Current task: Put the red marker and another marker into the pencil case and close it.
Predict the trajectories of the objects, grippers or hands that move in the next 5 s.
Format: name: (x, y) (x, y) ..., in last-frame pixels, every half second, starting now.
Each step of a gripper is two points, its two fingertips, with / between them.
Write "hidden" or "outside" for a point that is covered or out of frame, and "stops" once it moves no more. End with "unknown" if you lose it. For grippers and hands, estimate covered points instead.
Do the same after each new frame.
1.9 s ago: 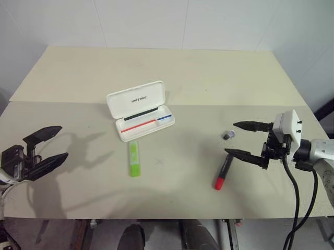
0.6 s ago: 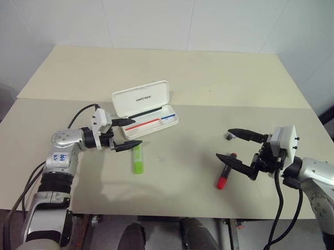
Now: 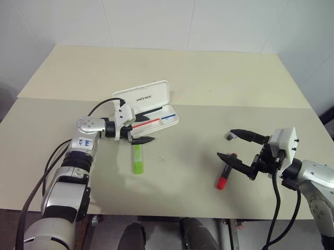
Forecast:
white pencil case: (145, 110) (148, 109) (147, 103) (164, 109) (174, 124) (180, 138) (180, 138) (179, 137) (180, 137) (178, 137) (176, 137)
left gripper: (150, 119)/(155, 139) (154, 125)/(156, 136) (152, 122)/(154, 127) (161, 133)/(163, 137) (167, 148)/(168, 152) (173, 158)/(172, 165) (172, 148)/(172, 166) (171, 137)/(172, 168) (131, 121)/(136, 149) (148, 127)/(149, 157) (150, 136)/(147, 166)
right gripper: (230, 131)/(217, 153) (229, 129)/(215, 152) (227, 129)/(215, 152) (235, 131)/(223, 155) (242, 134)/(231, 160) (246, 136)/(236, 165) (246, 135)/(235, 164) (245, 134)/(234, 162) (247, 134)/(229, 153) (252, 144)/(229, 154) (252, 159)/(229, 164)

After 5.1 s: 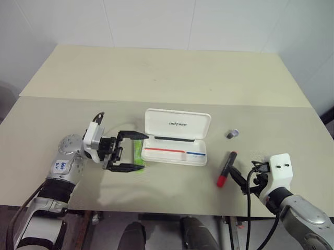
black marker with red cap: (227, 169) (231, 172) (235, 174) (236, 176) (239, 172) (225, 154) (188, 144) (171, 143) (168, 144) (169, 150) (170, 150)
left gripper: (149, 137)/(145, 167) (147, 139)/(142, 169) (144, 140)/(139, 171) (140, 142)/(135, 173) (135, 139)/(129, 172) (133, 139)/(129, 172) (128, 140)/(125, 173) (125, 142)/(123, 177) (125, 142)/(123, 177) (124, 142)/(123, 177) (122, 142)/(122, 178)
right gripper: (252, 161)/(229, 167) (249, 163)/(227, 168) (247, 164)/(224, 169) (242, 165)/(223, 170) (241, 164)/(230, 167) (223, 147)/(216, 152) (184, 139)/(180, 146) (166, 138)/(164, 146) (164, 133)/(163, 155) (172, 138)/(171, 163) (178, 139)/(176, 166)

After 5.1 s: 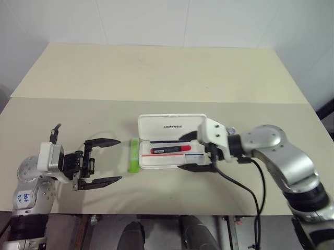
white pencil case: (172, 141) (172, 141) (172, 141) (174, 141) (174, 141) (172, 140) (166, 138) (164, 138) (167, 140) (168, 141) (170, 140)
black marker with red cap: (171, 149) (170, 148) (171, 148) (172, 148) (172, 148) (170, 148) (165, 146) (164, 146) (166, 148) stops
green highlighter: (135, 155) (135, 155) (135, 155) (137, 155) (137, 155) (134, 153) (128, 152) (124, 151) (117, 141) (110, 114) (149, 125)
small purple and black eraser: (230, 132) hidden hidden (231, 132) (231, 132) (227, 131) (220, 129) (218, 128) (222, 129) (225, 130) (225, 130)
left gripper: (121, 142)/(122, 178) (122, 144)/(135, 173) (123, 151)/(141, 169) (124, 157)/(146, 169) (125, 159)/(146, 169) (120, 157)/(141, 165) (112, 152)/(133, 159) (111, 148)/(129, 154) (111, 141)/(122, 144) (103, 114)/(113, 122) (143, 122)/(147, 136)
right gripper: (179, 139)/(177, 167) (197, 145)/(195, 172) (197, 146)/(195, 172) (203, 144)/(199, 171) (210, 144)/(205, 171) (210, 142)/(204, 169) (208, 141)/(202, 169) (207, 141)/(201, 168) (207, 139)/(201, 165) (211, 136)/(204, 164) (221, 132)/(214, 165)

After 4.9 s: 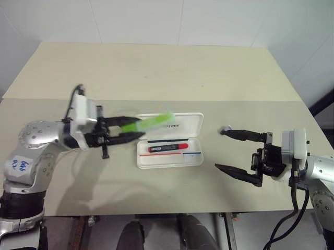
white pencil case: (170, 140) (170, 140) (170, 139) (170, 139) (170, 139) (170, 139) (170, 139) (169, 138) (168, 138) (164, 138) (162, 139)
green highlighter: (148, 123) (155, 136) (163, 149) (166, 156) (161, 154) (161, 157) (162, 158) (162, 158) (160, 157) (157, 157) (156, 157)
small purple and black eraser: (225, 130) (226, 130) (226, 130) (226, 130) (226, 130) (226, 129) (226, 130) (225, 129) (223, 128) (219, 127) (217, 127)
left gripper: (141, 120)/(146, 133) (150, 132)/(153, 145) (158, 144)/(161, 156) (162, 151)/(165, 162) (157, 149)/(160, 160) (159, 144)/(163, 166) (158, 139)/(163, 163) (157, 132)/(162, 159) (154, 124)/(160, 154) (145, 128)/(150, 164) (123, 130)/(129, 165)
right gripper: (221, 132)/(214, 165) (220, 134)/(212, 165) (220, 137)/(210, 166) (219, 136)/(209, 165) (219, 136)/(208, 163) (219, 135)/(208, 162) (216, 134)/(205, 161) (216, 133)/(206, 159) (218, 132)/(207, 157) (229, 114)/(214, 130) (224, 118)/(210, 131)

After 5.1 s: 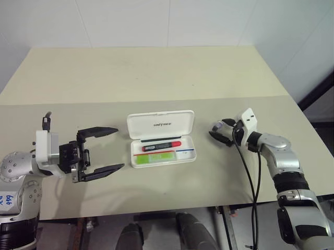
white pencil case: (162, 139) (154, 139) (157, 139) stops
black marker with red cap: (162, 146) (155, 146) stops
small purple and black eraser: (217, 127) (208, 125) (205, 125) (199, 128) (187, 144) (185, 151) (189, 153) (182, 154) (190, 156) (186, 155) (182, 154)
left gripper: (118, 130)/(125, 165) (118, 128)/(125, 163) (117, 129)/(125, 163) (117, 129)/(123, 164) (110, 132)/(114, 167) (106, 135)/(110, 170) (106, 133)/(110, 168) (106, 132)/(111, 167) (109, 128)/(113, 163) stops
right gripper: (222, 120)/(209, 132) (211, 120)/(199, 131) (207, 121)/(199, 129) (203, 124)/(194, 132) (190, 140)/(181, 148) (188, 146)/(180, 154) (192, 148)/(184, 155) (184, 150)/(176, 159) (193, 152)/(185, 161) (189, 151)/(181, 160) (184, 150)/(176, 158)

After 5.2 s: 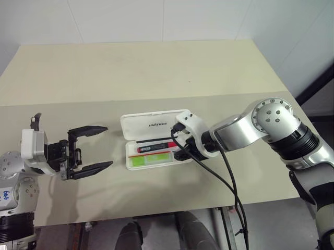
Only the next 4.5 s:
white pencil case: (157, 140) (157, 140) (157, 140) (159, 139) (162, 138) (165, 137) stops
black marker with red cap: (158, 147) (158, 147) (158, 147) (159, 146) (162, 146) (164, 145) stops
green highlighter: (152, 159) (152, 159) (152, 159) (153, 158) (156, 157) (159, 156) stops
small purple and black eraser: (180, 154) (182, 155) (182, 155) (182, 155) (184, 155) (186, 154) stops
left gripper: (108, 129)/(113, 162) (108, 129)/(113, 162) (108, 129)/(113, 162) (107, 119)/(115, 152) (104, 107)/(115, 137) (102, 95)/(115, 123) (109, 93)/(120, 113) (118, 100)/(127, 112) (125, 101)/(130, 107) (133, 106)/(135, 108)
right gripper: (183, 150)/(174, 157) (185, 148)/(174, 160) (188, 145)/(174, 162) (192, 139)/(181, 159) (199, 120)/(186, 142) (206, 102)/(192, 126) (209, 103)/(194, 129) (215, 105)/(200, 131) (220, 101)/(204, 128) (223, 100)/(205, 127)

